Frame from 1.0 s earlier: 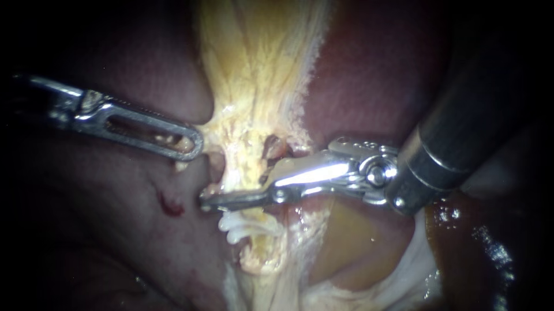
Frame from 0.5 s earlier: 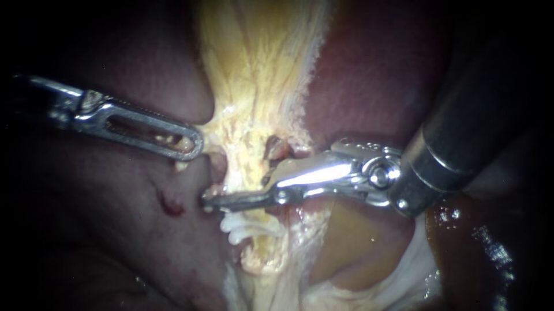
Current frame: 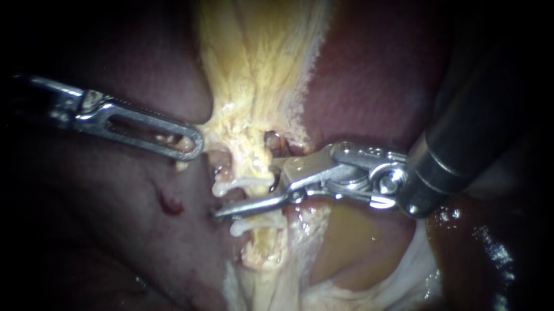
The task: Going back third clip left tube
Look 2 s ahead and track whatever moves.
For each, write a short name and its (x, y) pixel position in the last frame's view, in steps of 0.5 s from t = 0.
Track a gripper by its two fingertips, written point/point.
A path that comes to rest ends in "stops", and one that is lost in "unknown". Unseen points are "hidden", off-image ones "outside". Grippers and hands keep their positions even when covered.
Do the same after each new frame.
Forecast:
white surgical clip: (243, 184) (253, 179) (243, 186) (247, 188) (256, 186)
left gripper: (202, 148)/(199, 142) (204, 150)/(202, 144) (204, 150)/(201, 144) (220, 157)/(217, 150) (240, 158)/(237, 152)
right gripper: (216, 171)/(213, 214) (241, 158)/(244, 208) (300, 150)/(303, 204) (325, 147)/(330, 203) (327, 148)/(332, 205)

